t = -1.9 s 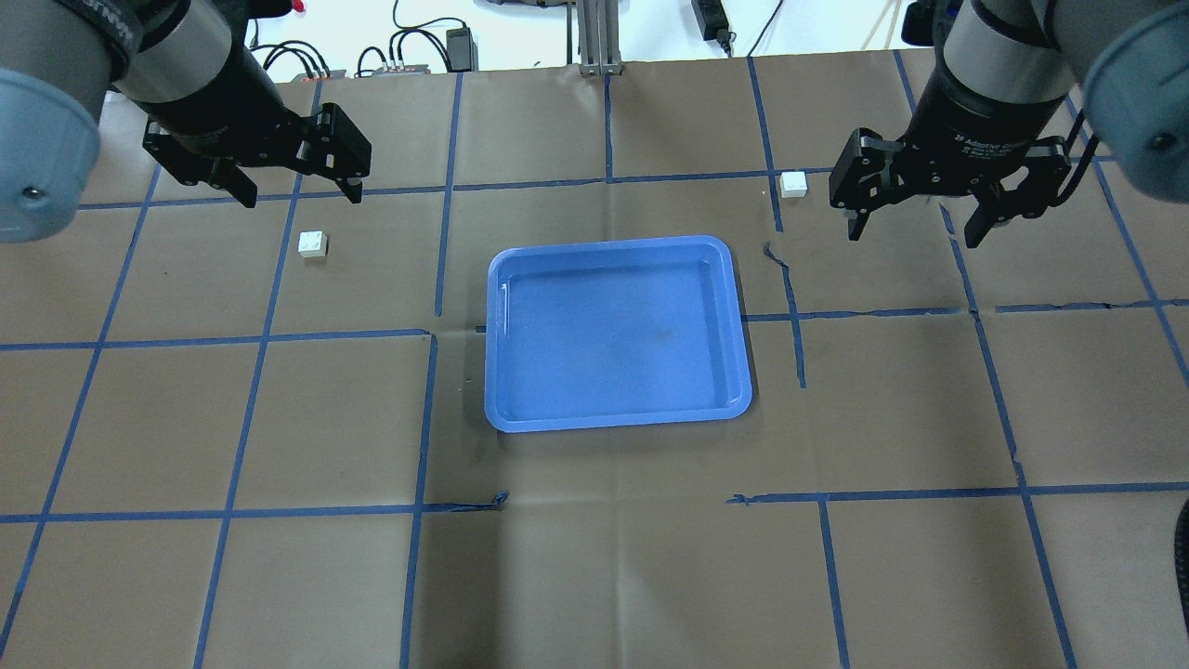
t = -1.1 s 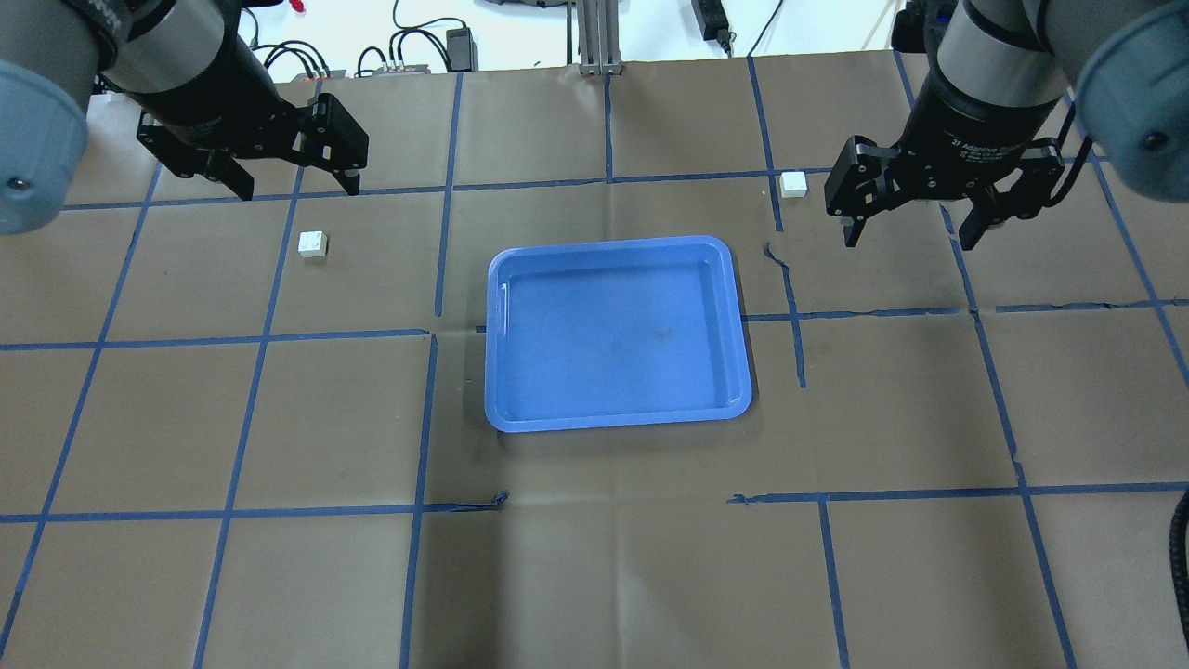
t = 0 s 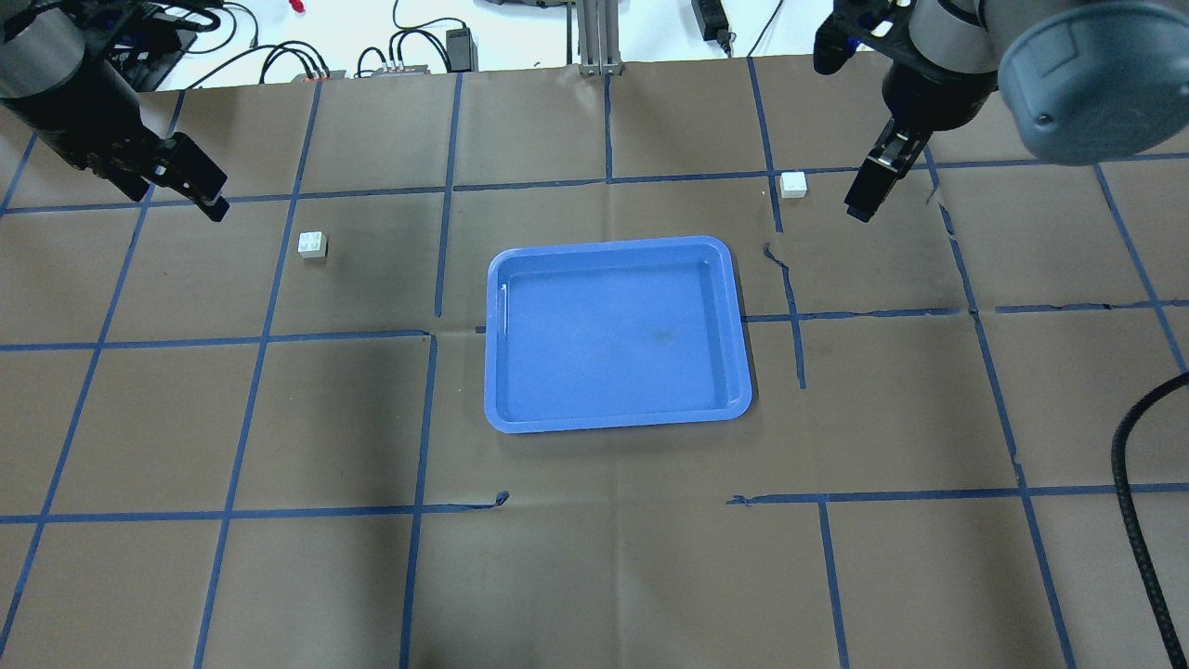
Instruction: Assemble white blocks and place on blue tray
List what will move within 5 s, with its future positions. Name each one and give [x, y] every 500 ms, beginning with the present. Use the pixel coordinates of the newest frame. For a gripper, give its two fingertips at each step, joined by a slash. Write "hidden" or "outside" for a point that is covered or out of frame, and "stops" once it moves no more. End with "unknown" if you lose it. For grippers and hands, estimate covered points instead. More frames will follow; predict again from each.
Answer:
small white block: [312, 243] [312, 243] [312, 243] [312, 243] [312, 240] [366, 247] [435, 255] [503, 264] [542, 290] [581, 317] [593, 334]
small white block: [793, 184] [793, 184] [793, 184] [793, 184] [793, 184] [793, 184] [793, 184] [793, 184] [793, 184] [793, 184] [807, 160]
robot's left gripper: [145, 195]/[220, 212] [192, 164]/[232, 200] [254, 177]/[272, 221] [295, 202]/[300, 246] [307, 220]/[308, 253] [306, 221]/[307, 238] [389, 209]/[388, 229] [506, 255]/[505, 277] [562, 290]/[562, 311] [589, 316]/[590, 337] [592, 318]/[593, 351]
robot's right gripper: [857, 213]/[902, 152] [882, 149]/[892, 85] [873, 106]/[862, 46] [853, 126]/[839, 73] [832, 158]/[821, 109] [813, 183]/[804, 133] [806, 202]/[797, 154] [803, 210]/[794, 165] [797, 203]/[791, 177] [797, 192]/[794, 173] [809, 168]/[806, 148]

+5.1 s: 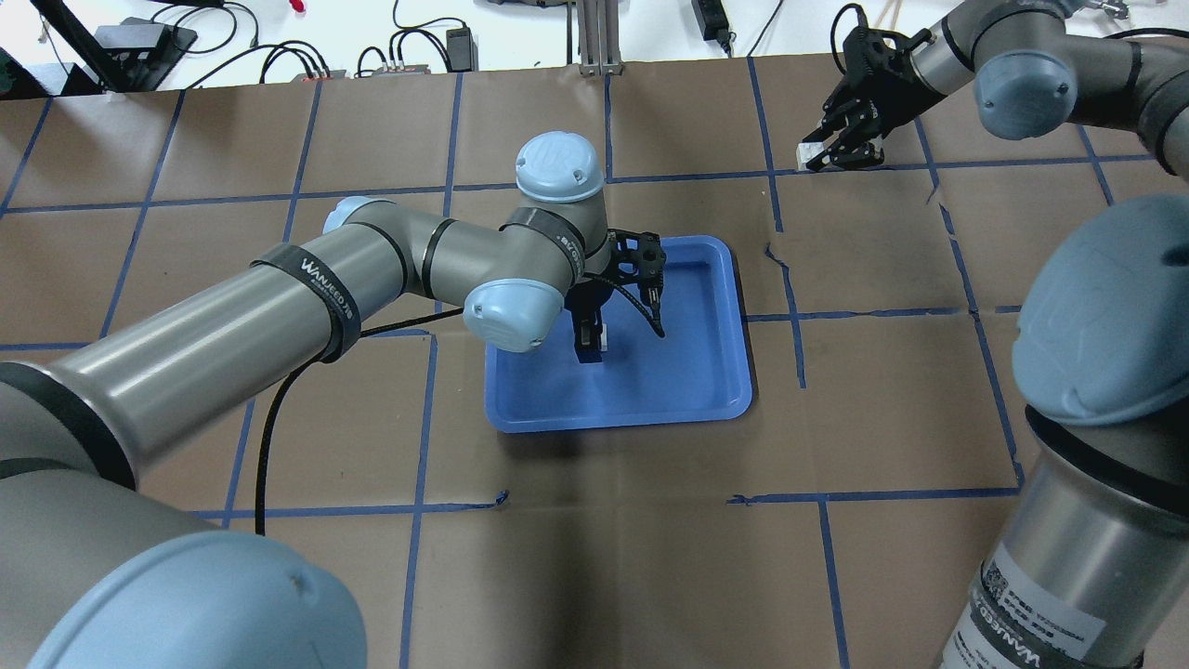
small white block: [810, 156] [810, 171] [802, 195] [752, 244] [647, 286] [628, 310] [624, 321] [620, 328] [615, 336] stops
robot's left gripper: [592, 314]/[594, 352] [576, 282]/[582, 333] [500, 257]/[514, 312] [422, 261]/[440, 318] [384, 268]/[411, 327] [338, 264]/[391, 307] [307, 254]/[386, 271] [298, 257]/[387, 257] [300, 262]/[388, 264] [298, 249]/[388, 248] [288, 243]/[380, 243]
robot's right gripper: [811, 165]/[808, 145] [813, 178]/[811, 157] [791, 228]/[791, 207] [712, 267]/[715, 245] [637, 302]/[641, 278] [622, 324]/[625, 301] [621, 333]/[624, 310] [614, 343]/[617, 321] stops

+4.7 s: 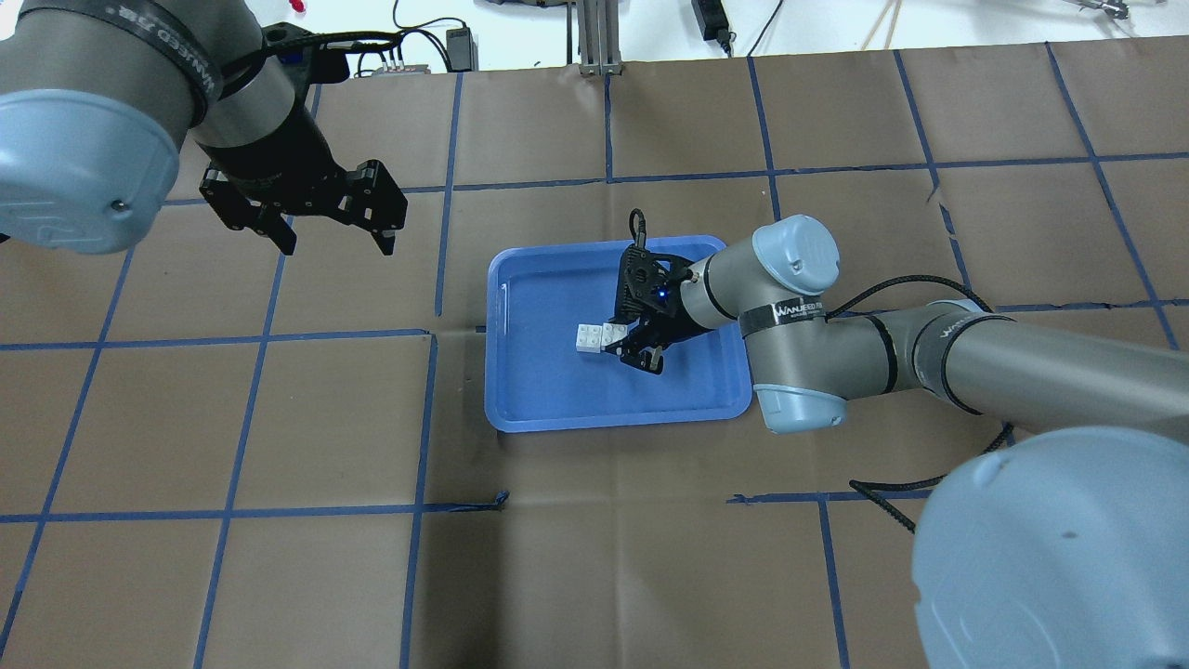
robot's left gripper: [297, 248]/[387, 247] [287, 238]/[380, 236] [282, 231]/[376, 228] [277, 229]/[372, 225] [277, 223]/[372, 219] stops
robot's right gripper: [612, 348]/[615, 325] [612, 349]/[615, 326] [612, 351]/[615, 327] [612, 354]/[616, 323] [613, 356]/[623, 302] [634, 336]/[649, 279] [688, 291]/[724, 241] [772, 236]/[835, 202] [840, 189]/[926, 166] [850, 177]/[952, 175] [840, 203]/[945, 207]

